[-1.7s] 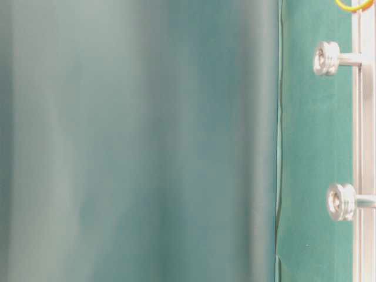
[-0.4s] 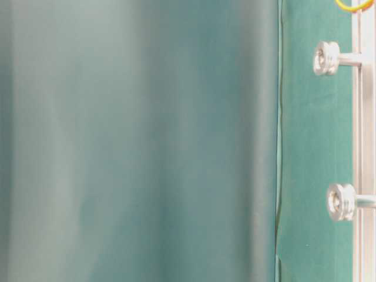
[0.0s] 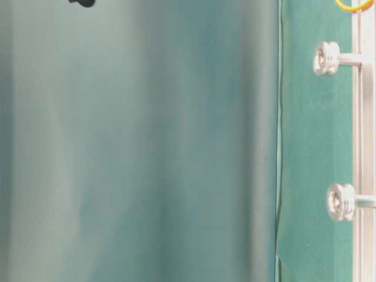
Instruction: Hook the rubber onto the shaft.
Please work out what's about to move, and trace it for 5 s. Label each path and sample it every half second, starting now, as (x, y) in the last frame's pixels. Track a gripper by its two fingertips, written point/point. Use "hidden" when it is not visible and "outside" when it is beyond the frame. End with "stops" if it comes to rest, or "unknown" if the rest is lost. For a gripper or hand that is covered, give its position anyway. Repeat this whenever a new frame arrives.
orange rubber ring: (354, 3) (354, 3) (354, 3) (354, 3) (354, 3) (355, 4) (356, 4) (356, 4) (347, 5) (318, 6) (278, 7)

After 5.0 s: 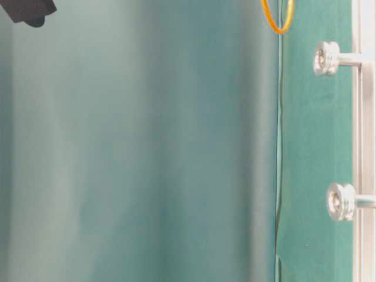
orange rubber ring: (277, 7) (273, 10) (272, 28) (270, 51) (270, 58) (303, 55) (304, 55) (305, 55) (308, 54) (311, 52) (314, 46)
black robot gripper: outside outside outside (261, 8)/(259, 16) (262, 14)/(260, 23) (303, 12)/(300, 21) (304, 11)/(301, 21) (304, 11)/(301, 21) (307, 8)/(304, 17) (310, 5)/(307, 14) outside

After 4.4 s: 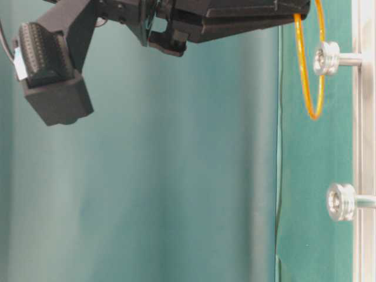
orange rubber ring: (310, 53) (314, 47) (317, 41) (319, 40) (318, 46) (318, 52) (321, 68) (321, 56) (321, 54) (321, 77) (320, 93)
black robot gripper: (310, 5)/(307, 14) outside outside outside outside (323, 49)/(321, 47) (330, 75)/(328, 71) (331, 70)/(333, 62) (329, 70)/(330, 63) (323, 129)/(324, 120) (318, 162)/(319, 153)

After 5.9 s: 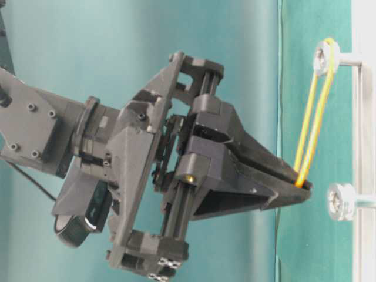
orange rubber ring: (316, 112) (315, 116) (313, 120) (314, 124) (317, 130) (320, 135) (325, 139) (329, 139) (330, 142) (333, 142) (335, 141)
black robot gripper: (310, 195)/(311, 186) (308, 202)/(309, 193) (306, 210)/(307, 199) (307, 217)/(309, 207) (314, 226)/(315, 215) (320, 234)/(322, 224) (330, 240)/(331, 230) (339, 240)/(340, 230) (343, 247)/(344, 237) (350, 247)/(351, 237) (355, 245)/(356, 235)

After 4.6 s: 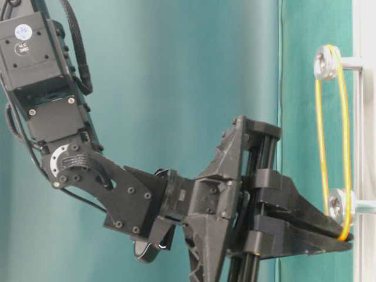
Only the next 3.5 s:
orange rubber ring: (334, 142) (336, 141) (340, 138) (341, 137) (340, 136) stops
black robot gripper: (352, 246)/(353, 237) (355, 244)/(356, 235) (368, 237)/(369, 228) (371, 218)/(371, 209) (370, 196)/(370, 187) (369, 174)/(369, 166) (370, 185)/(368, 150) (372, 196)/(367, 134)

